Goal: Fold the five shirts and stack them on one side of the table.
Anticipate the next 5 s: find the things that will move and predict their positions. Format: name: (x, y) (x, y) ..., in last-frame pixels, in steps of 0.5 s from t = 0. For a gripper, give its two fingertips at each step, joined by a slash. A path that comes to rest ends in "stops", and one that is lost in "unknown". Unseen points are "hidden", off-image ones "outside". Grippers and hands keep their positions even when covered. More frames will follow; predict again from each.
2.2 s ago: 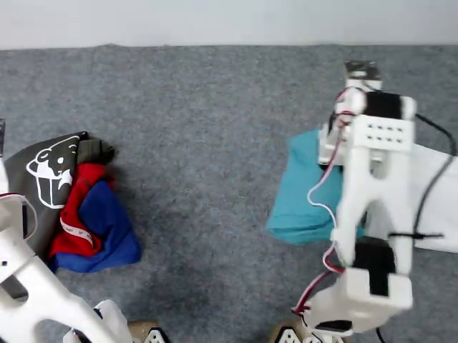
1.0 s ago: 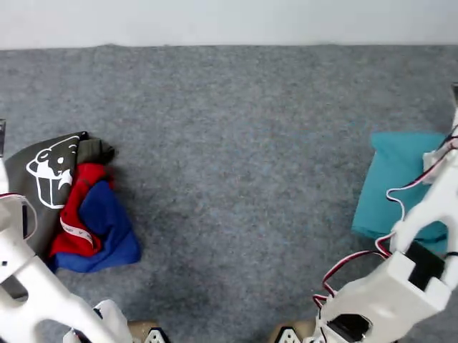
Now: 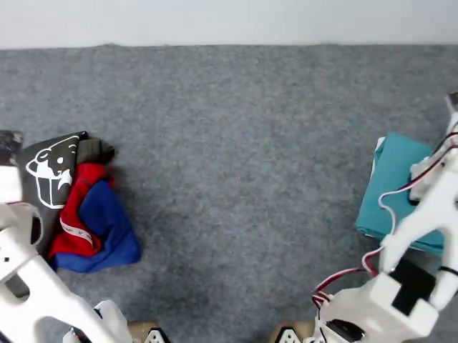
dark olive printed shirt: (43, 187) (43, 187) (43, 187) (38, 182) (35, 175) (59, 157) (164, 139) (235, 151) (213, 188) (203, 191) (200, 191)
left gripper: (25, 236)/(4, 239) (34, 245)/(4, 245) (32, 254)/(4, 250) (19, 242)/(3, 238) (9, 215)/(2, 213) (36, 134)/(27, 137) (166, 78)/(154, 75) (198, 88)/(187, 83) (139, 152)/(130, 149) (107, 178)/(93, 177) (89, 168)/(64, 171)
right gripper: (415, 200)/(437, 211) (385, 224)/(408, 232) (374, 239)/(395, 247) (374, 239)/(395, 247) (374, 239)/(395, 247) (372, 242)/(393, 249) (365, 254)/(386, 260) (359, 251)/(381, 257) (346, 245)/(369, 249) (312, 238)/(335, 235) (240, 225)/(261, 211)

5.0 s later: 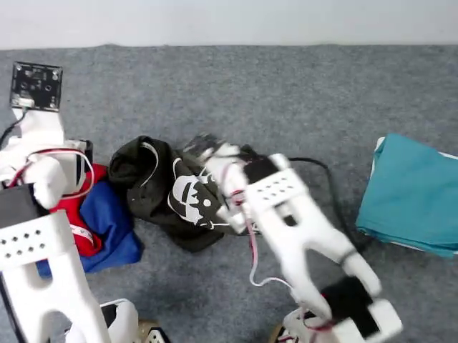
dark olive printed shirt: (200, 191) (197, 186) (202, 177) (202, 176) (203, 173) (203, 163) (202, 149) (194, 146) (190, 156) (188, 168) (186, 168)
left gripper: (89, 168)/(64, 171) (100, 179)/(72, 180) (153, 208)/(125, 198) (194, 233)/(169, 217) (195, 220)/(181, 211) (187, 175)/(180, 170) (177, 116)/(169, 111) (151, 90)/(141, 86) (118, 118)/(109, 115) (84, 157)/(77, 156) (73, 166)/(66, 166)
right gripper: (240, 225)/(261, 211) (242, 187)/(254, 180) (274, 150)/(281, 147) (279, 139)/(286, 136) (286, 137)/(299, 132) (292, 156)/(311, 149) (294, 190)/(315, 183) (294, 210)/(316, 201) (254, 217)/(275, 206) (205, 222)/(224, 208) (207, 181)/(227, 168)

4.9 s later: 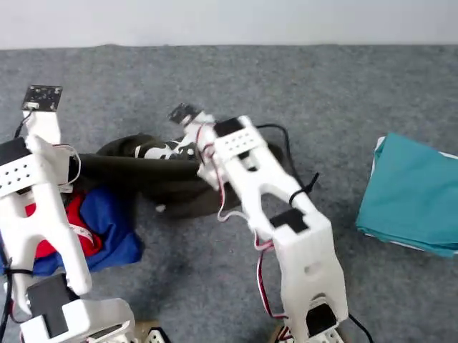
right gripper: (211, 182)/(231, 170) (190, 174)/(210, 160) (175, 200)/(195, 186) (185, 161)/(198, 141) (185, 156)/(196, 136) (186, 150)/(199, 131) (177, 171)/(196, 157) (152, 199)/(170, 184) (180, 199)/(200, 186) (169, 190)/(188, 176) (165, 207)/(183, 193)

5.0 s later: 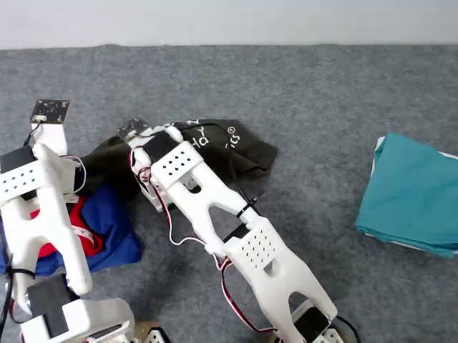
dark olive printed shirt: (182, 161) (182, 161) (182, 162) (195, 172) (208, 182) (218, 192) (216, 202) (216, 202) (214, 205) (214, 203) (218, 191)
left gripper: (79, 172)/(72, 172) (79, 172)/(72, 172) (81, 175)/(74, 175) (106, 193)/(100, 191) (131, 211)/(125, 207) (155, 229)/(144, 220) (162, 243)/(139, 224) (162, 253)/(140, 233) (164, 261)/(146, 243) (154, 245)/(149, 239) (122, 199)/(114, 193)
right gripper: (165, 207)/(183, 193) (166, 213)/(183, 199) (180, 203)/(186, 199) (239, 208)/(245, 204) (298, 214)/(304, 208) (345, 217)/(351, 211) (345, 214)/(351, 209) (343, 221)/(349, 216) (340, 235)/(346, 231) (339, 237)/(346, 232) (354, 223)/(361, 219)

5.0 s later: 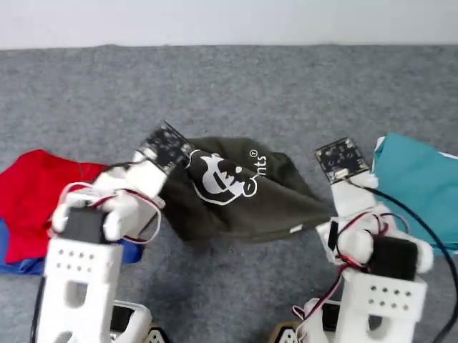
dark olive printed shirt: (218, 191) (228, 179) (222, 186) (222, 210) (222, 212) (224, 186) (225, 168) (223, 176) (221, 194) (221, 206) (221, 208)
left gripper: (122, 199)/(114, 193) (116, 132)/(106, 131) (61, 129)/(44, 121) (25, 160)/(17, 155) (35, 145)/(29, 140) (92, 82)/(81, 77) (114, 51)/(104, 47) (124, 73)/(116, 69) (127, 134)/(121, 129) (131, 190)/(125, 184) (137, 220)/(125, 209)
right gripper: (354, 223)/(361, 219) (386, 170)/(396, 167) (419, 139)/(432, 136) (443, 159)/(448, 157) (432, 154)/(436, 153) (383, 115)/(394, 115) (361, 81)/(370, 80) (351, 99)/(359, 96) (345, 148)/(351, 144) (337, 187)/(343, 182) (340, 196)/(346, 190)

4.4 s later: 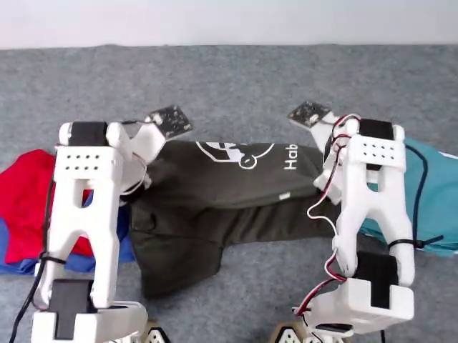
left gripper: (130, 184)/(125, 179) (136, 214)/(125, 204) (142, 244)/(125, 230) (148, 263)/(125, 246) (151, 231)/(125, 217) (147, 180)/(123, 169) (146, 172)/(128, 162) (145, 163)/(132, 156) (139, 159)/(124, 151) (134, 156)/(116, 147) (112, 158)/(92, 150)
right gripper: (336, 186)/(343, 181) (339, 194)/(346, 189) (342, 202)/(348, 197) (345, 209)/(351, 202) (345, 202)/(357, 192) (345, 173)/(366, 159) (337, 161)/(353, 151) (329, 149)/(339, 142) (333, 170)/(343, 164) (337, 191)/(346, 187) (328, 203)/(336, 199)

